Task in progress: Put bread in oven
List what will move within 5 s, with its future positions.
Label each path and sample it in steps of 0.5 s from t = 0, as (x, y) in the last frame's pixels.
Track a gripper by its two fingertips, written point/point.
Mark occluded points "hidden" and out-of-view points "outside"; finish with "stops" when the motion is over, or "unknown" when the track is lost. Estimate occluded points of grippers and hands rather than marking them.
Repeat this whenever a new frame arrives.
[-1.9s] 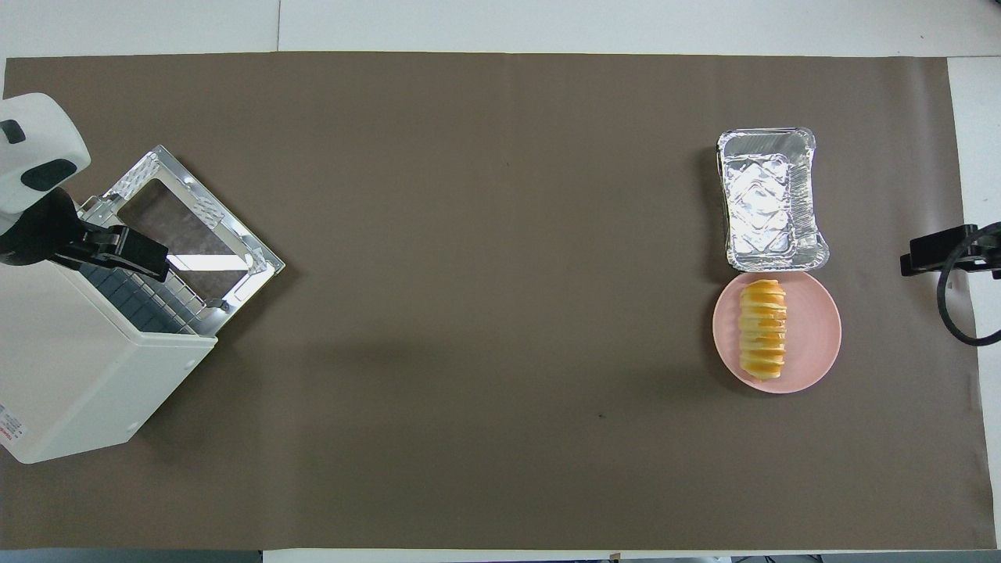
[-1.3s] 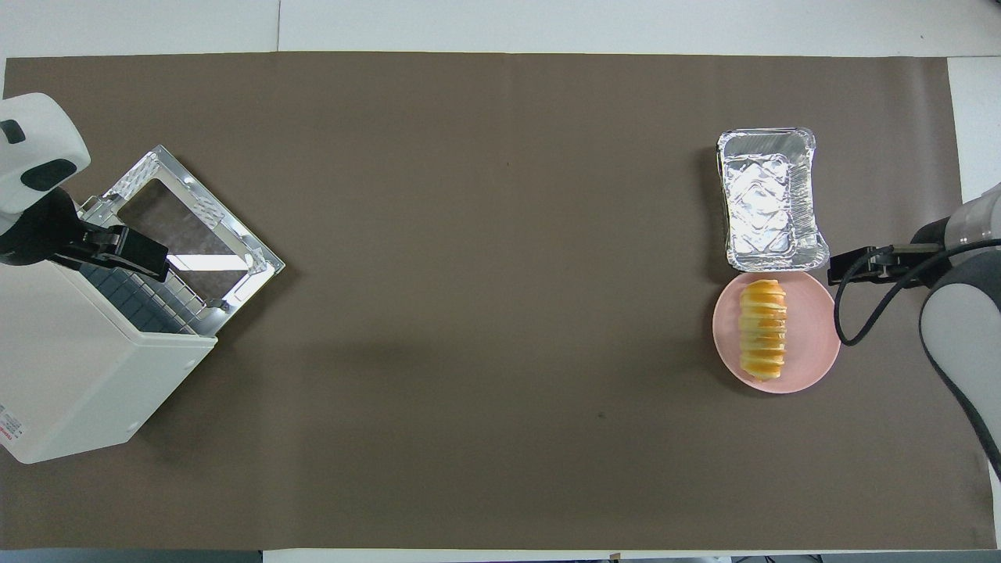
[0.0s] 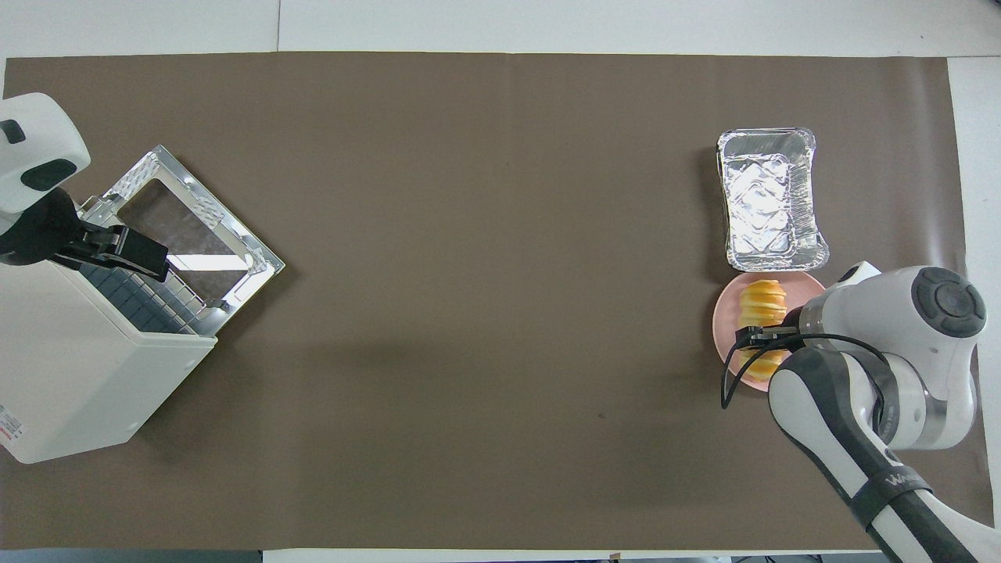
golden ridged bread loaf: (763, 328) (770, 324) (794, 290) (807, 232) (802, 182) (775, 202) (765, 213) (765, 213) (768, 213) (773, 212) (742, 186)
aluminium foil tray: (770, 199) (770, 199) (770, 199) (770, 199) (770, 199) (770, 199) (770, 199) (771, 199) (775, 199) (780, 198) (745, 173)
robot's right gripper: (782, 341)/(740, 341) (771, 339)/(753, 338) (812, 298)/(787, 297) (825, 211)/(802, 210) (803, 198)/(779, 198) (793, 216)/(764, 216) (810, 208)/(755, 207) (842, 193)/(787, 195) (841, 206)/(791, 206) (814, 211)/(805, 211) (778, 178)/(777, 178)

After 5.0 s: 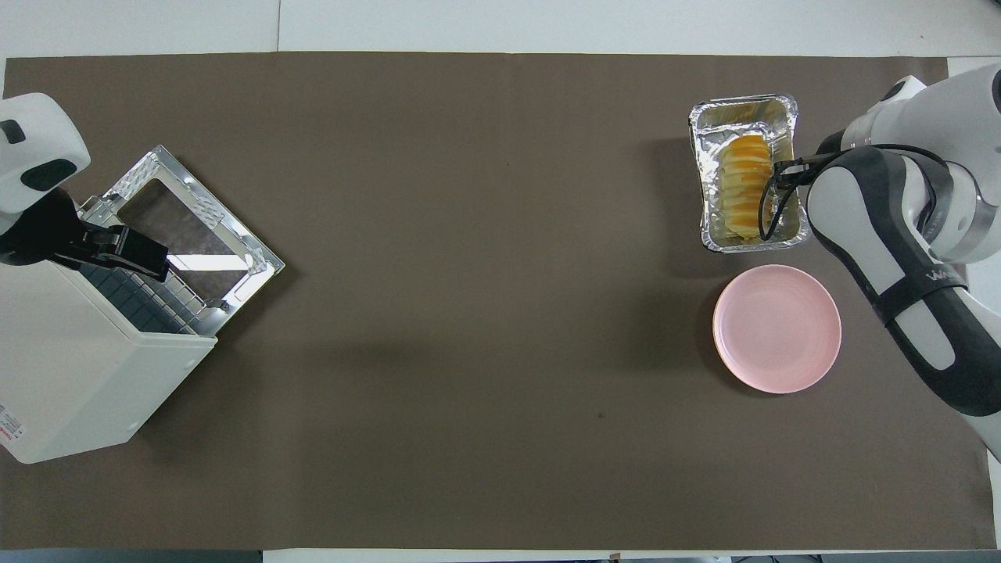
golden ridged bread loaf: (746, 186) (625, 171) (519, 199) (504, 216) (504, 227) stops
aluminium foil tray: (749, 174) (622, 155) (513, 185) (499, 202) (499, 215) stops
robot's left gripper: (156, 270)/(75, 260) (156, 270)/(75, 260) (156, 270)/(75, 260) (156, 270)/(75, 260) (156, 270)/(75, 260) (156, 270)/(75, 260) (159, 270)/(77, 260) (256, 217)/(175, 220) (472, 159)/(406, 175) (565, 209)/(504, 220) (581, 249)/(525, 255)
robot's right gripper: (780, 179)/(779, 180) (662, 169)/(661, 169) (546, 201)/(545, 201) (531, 218)/(530, 218) (539, 227)/(533, 226) (587, 218)/(538, 210) (758, 205)/(693, 197) (915, 222)/(835, 216) (974, 245)/(890, 235) (977, 256)/(892, 246) (989, 246)/(902, 235)

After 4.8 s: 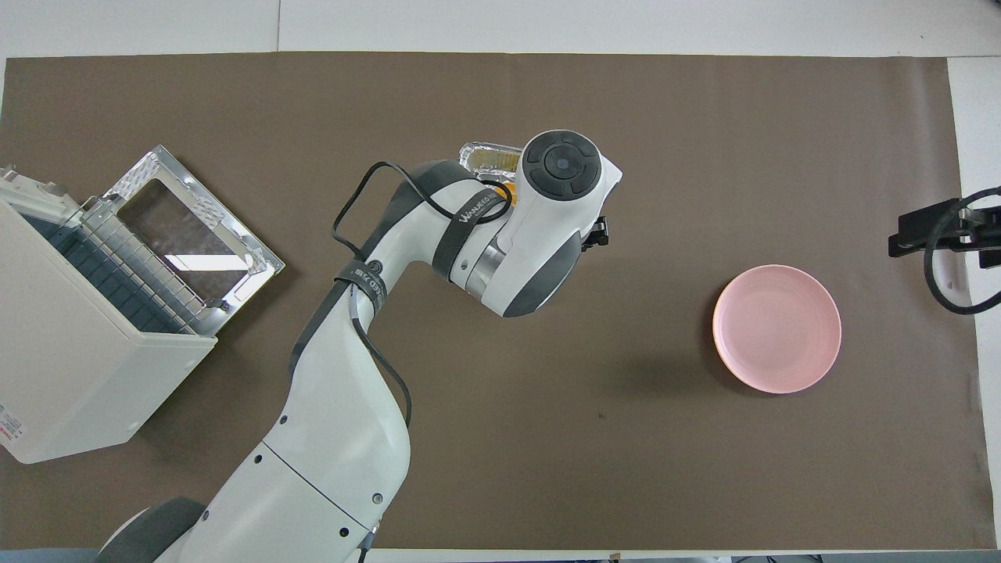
golden ridged bread loaf: (504, 230) (504, 230) (505, 231) (479, 226) (419, 216) (292, 214) (232, 211) (186, 222) (154, 230) (125, 238) (121, 248)
aluminium foil tray: (499, 219) (499, 219) (500, 220) (476, 215) (419, 205) (287, 204) (226, 203) (178, 213) (147, 222) (119, 230) (113, 240)
robot's left gripper: (579, 242)/(522, 249) (575, 248)/(528, 255) (557, 251)/(546, 253) (544, 253)/(541, 253) (475, 235)/(473, 236) (347, 204)/(345, 205) (256, 201)/(254, 202) (222, 206)/(220, 208) (201, 214)/(200, 216) (171, 222)/(170, 224) (166, 239)/(164, 241)
robot's right gripper: (982, 256)/(896, 245) (991, 237)/(904, 232) (982, 239)/(898, 240) stops

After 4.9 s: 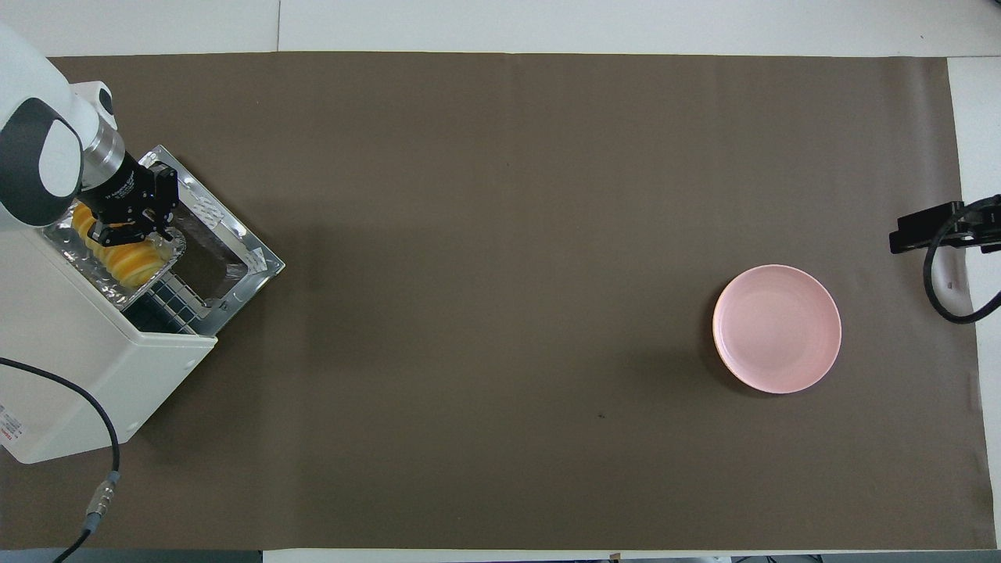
golden ridged bread loaf: (119, 246) (133, 263) (126, 268) (117, 272) stops
aluminium foil tray: (111, 238) (125, 253) (118, 259) (109, 261) stops
robot's left gripper: (165, 235)/(163, 237) (181, 248)/(179, 250) (167, 255)/(165, 258) (161, 263)/(159, 265) (158, 263)/(156, 264) (157, 265)/(155, 267) (161, 261)/(153, 271) (179, 235)/(135, 282) (178, 231)/(133, 278) (182, 224)/(131, 269) (152, 207)/(84, 246)

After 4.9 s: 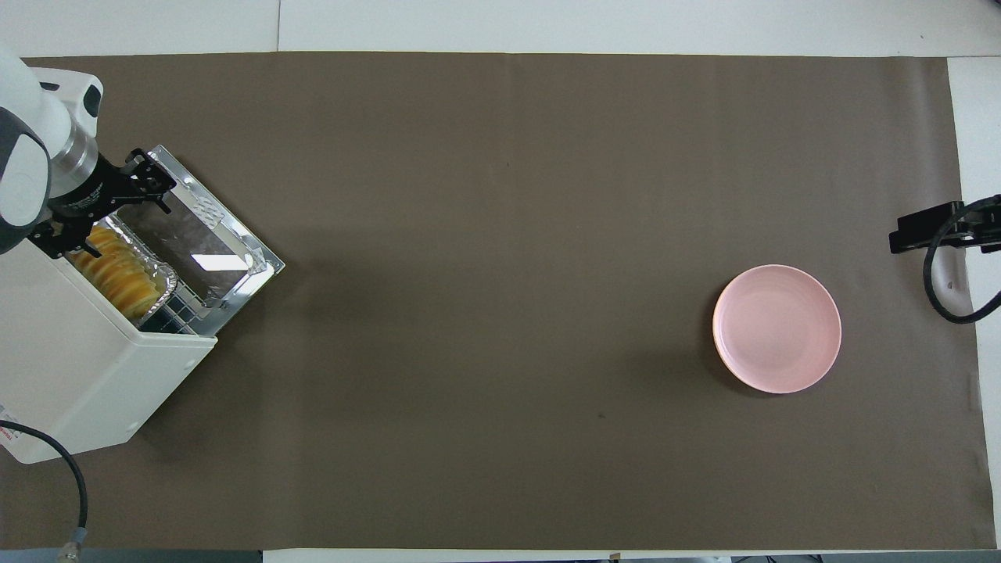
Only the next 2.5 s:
robot's left gripper: (159, 208)/(94, 249) (114, 236)/(28, 259) (75, 294)/outside (99, 293)/(15, 300) (94, 290)/(8, 292) (100, 277)/(16, 279)

